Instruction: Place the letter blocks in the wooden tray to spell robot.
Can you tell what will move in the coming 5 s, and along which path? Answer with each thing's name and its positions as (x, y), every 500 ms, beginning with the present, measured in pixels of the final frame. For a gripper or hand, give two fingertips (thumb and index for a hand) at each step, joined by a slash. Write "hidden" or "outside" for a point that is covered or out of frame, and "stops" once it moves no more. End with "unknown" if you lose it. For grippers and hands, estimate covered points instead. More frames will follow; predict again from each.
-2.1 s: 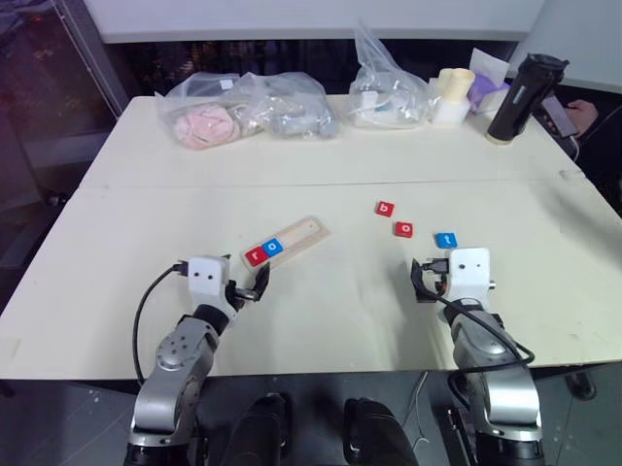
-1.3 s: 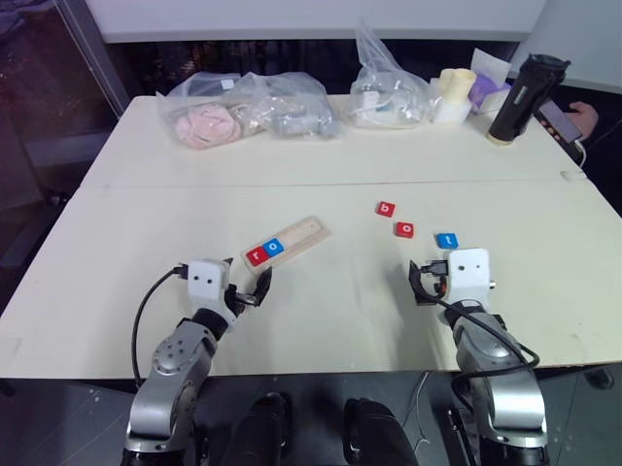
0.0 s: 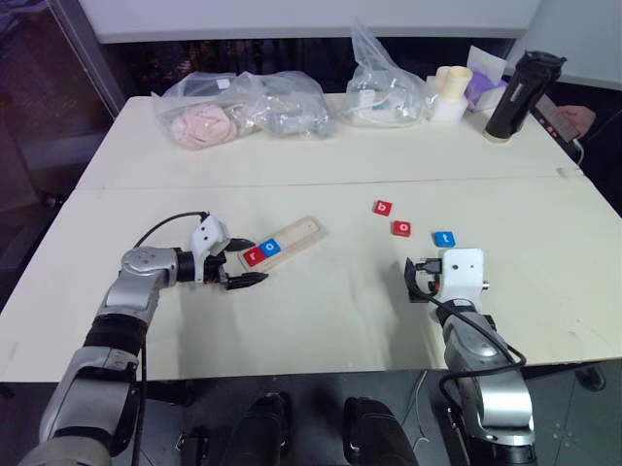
wooden tray: (283, 245) (284, 245) (284, 245) (284, 245) (284, 245) (285, 245) (284, 245) (285, 246) (296, 253) (307, 260) (332, 283)
red letter r block: (254, 256) (253, 253) (254, 253) (254, 253) (254, 253) (254, 253) (254, 254) (256, 255) (267, 261) (277, 267) (301, 283)
blue letter o block: (270, 248) (270, 247) (270, 247) (270, 247) (270, 247) (270, 247) (271, 247) (272, 248) (285, 254) (298, 261) (324, 280)
left gripper: (256, 244)/(269, 275) (259, 241)/(271, 272) (257, 238)/(271, 269) (255, 238)/(269, 267) (253, 240)/(267, 269) (256, 240)/(268, 270) (256, 242)/(267, 273) (257, 243)/(268, 276) (264, 249)/(276, 281) (272, 255)/(283, 286) (296, 271)/(302, 305)

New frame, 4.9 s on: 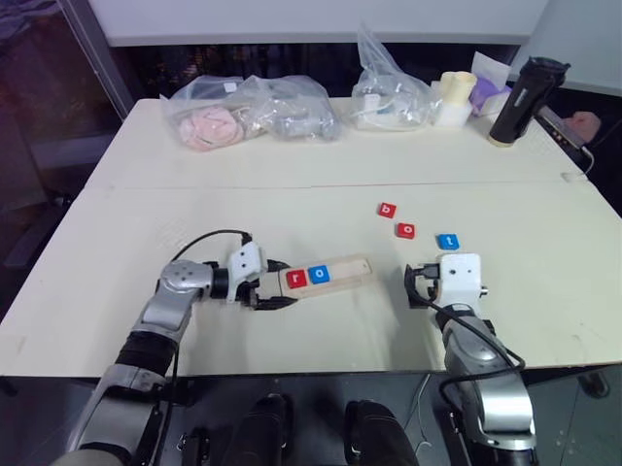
wooden tray: (326, 277) (351, 301) (353, 305) (347, 305) (343, 305) (341, 304) (339, 304) (337, 304) (338, 304) (341, 304) (343, 304)
red letter r block: (296, 279) (315, 299) (317, 303) (312, 304) (309, 305) (307, 304) (305, 304) (303, 305) (304, 305) (307, 304) (309, 304)
blue letter o block: (319, 275) (340, 298) (340, 302) (336, 302) (333, 302) (331, 301) (329, 301) (327, 301) (328, 301) stops
red letter b block: (386, 210) (386, 210) (385, 209) (379, 208) (376, 208) (374, 207) (372, 206) (370, 205) (388, 231) (415, 275) (428, 292)
red letter o block: (405, 230) (405, 230) (404, 230) (398, 229) (395, 228) hidden hidden hidden hidden (393, 227) (394, 228)
blue letter t block: (447, 241) (447, 241) (446, 240) (440, 238) hidden hidden hidden hidden hidden (435, 236) (437, 236)
smartphone with cable: (562, 127) (562, 127) (560, 124) (554, 122) (552, 123) (552, 127) (551, 126) (549, 124) (551, 124) (555, 126) (560, 129)
left gripper: (291, 267)/(298, 300) (312, 284)/(315, 323) (309, 289)/(312, 329) (282, 295)/(286, 338) (264, 289)/(271, 332) (273, 273)/(286, 315) (273, 271)/(287, 313) (274, 268)/(288, 311) (279, 270)/(290, 312) (284, 270)/(293, 314) (286, 271)/(294, 315)
right gripper: (407, 264)/(454, 262) (411, 271)/(458, 269) (412, 268)/(459, 265) (407, 251)/(454, 248) (393, 228)/(437, 225) (353, 199)/(394, 202) (356, 201)/(388, 204) (360, 204)/(381, 206) (379, 232)/(397, 230) (406, 279)/(424, 271) (416, 295)/(436, 291)
human hand: (565, 120)/(556, 132) (564, 119)/(556, 132) (562, 119)/(557, 130) (555, 116)/(551, 129) (551, 115)/(549, 129) (549, 119)/(546, 130) (546, 117)/(545, 129) (542, 114)/(543, 126) (546, 116)/(547, 126) (549, 118)/(550, 128) (554, 119)/(555, 131)

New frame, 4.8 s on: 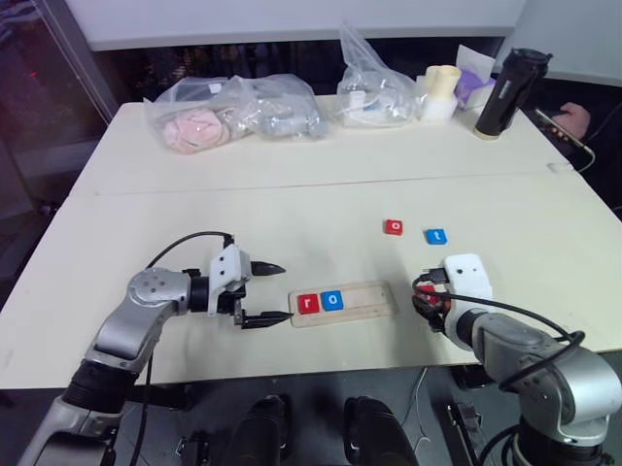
red letter b block: (427, 293) (429, 289) (432, 285) (434, 289) (436, 298) (437, 301) (437, 301) (416, 300) (375, 300) (370, 300) (365, 299)
blue letter t block: (435, 236) (439, 237) (442, 239) stops
smartphone with cable: (559, 128) (562, 130) (566, 132) (569, 134) stops
right gripper: (413, 299)/(438, 283) (421, 290)/(433, 303) (429, 280)/(429, 322) (432, 276)/(429, 323) (434, 275)/(432, 320) (432, 274)/(431, 317) (430, 280)/(430, 314) (411, 289)/(412, 312) (369, 288)/(372, 312) (364, 288)/(367, 311) (360, 288)/(362, 311)
human hand: (553, 118)/(554, 130) (556, 120)/(557, 132) (559, 122)/(560, 134) (564, 124)/(564, 136) stops

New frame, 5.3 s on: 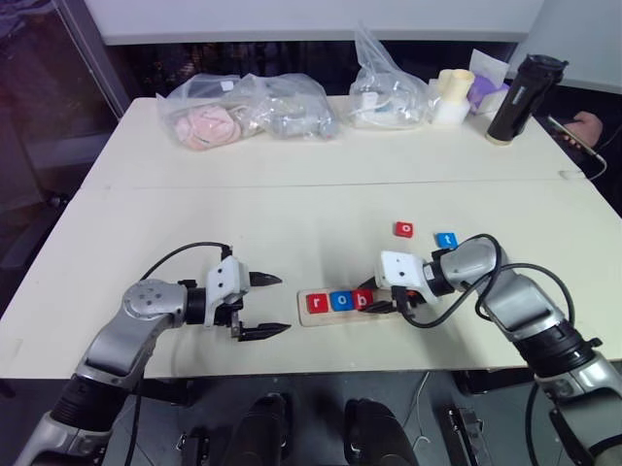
red letter r block: (318, 303) (318, 303) (318, 303) (316, 300) (319, 287) (318, 288) (319, 289) (320, 294) (321, 301) stops
red letter b block: (363, 299) (362, 296) (362, 296) (358, 298) (353, 308) (352, 308) (354, 309) (358, 308) stops
right gripper: (357, 287)/(359, 311) (353, 279)/(359, 322) (359, 231)/(354, 272) (363, 243)/(358, 283) (364, 252)/(359, 295) (385, 275)/(381, 323) (392, 277)/(386, 322) (398, 270)/(392, 313) (399, 258)/(393, 301) (402, 237)/(389, 274) (418, 204)/(387, 224)

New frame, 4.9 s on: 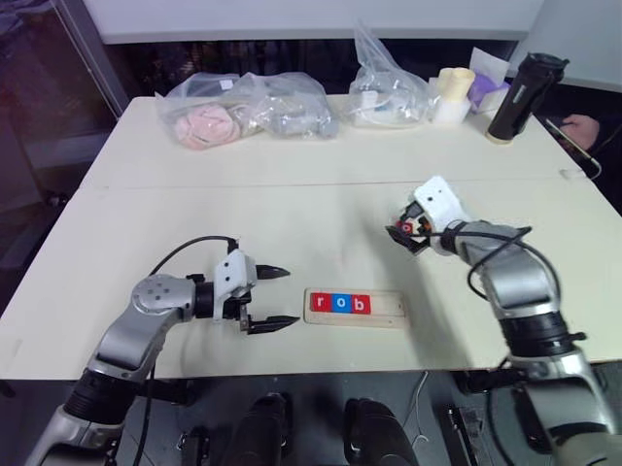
red letter o block: (403, 229) (402, 227) (401, 223) (419, 255) (436, 286) (435, 289) (436, 290) (435, 290) (405, 298) (386, 303) (385, 305)
smartphone with cable: (568, 139) (561, 136) (553, 134) (554, 134) (556, 135) (560, 134) (563, 134) (565, 134) (565, 133) (568, 136) (569, 140)
right gripper: (412, 201)/(386, 227) (407, 214)/(398, 223) (394, 227)/(411, 220) (411, 259)/(428, 250) (428, 291)/(444, 281) (428, 289)/(446, 280) (434, 285)/(440, 292) (436, 282)/(433, 302) (407, 287)/(404, 310) (387, 292)/(386, 316) (385, 289)/(385, 322)
human hand: (563, 120)/(562, 141) (556, 122)/(558, 139) (548, 123)/(555, 139) (550, 124)/(556, 140) (551, 124)/(558, 141) (556, 122)/(560, 139) stops

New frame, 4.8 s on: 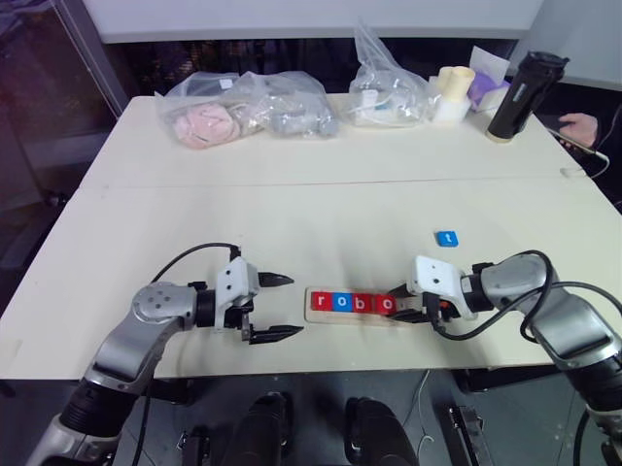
blue letter t block: (446, 238) (446, 238) (446, 238) (446, 238) (444, 237) (444, 237) (445, 236) (451, 258) (454, 285) (454, 294) (455, 295)
right gripper: (386, 293)/(385, 317) (384, 282)/(385, 329) (384, 273)/(383, 318) (384, 270)/(383, 314) (415, 250)/(402, 289) (446, 232)/(422, 258) (459, 226)/(434, 238) (460, 254)/(441, 261) (462, 280)/(442, 288) (461, 286)/(442, 300) (461, 283)/(445, 307)

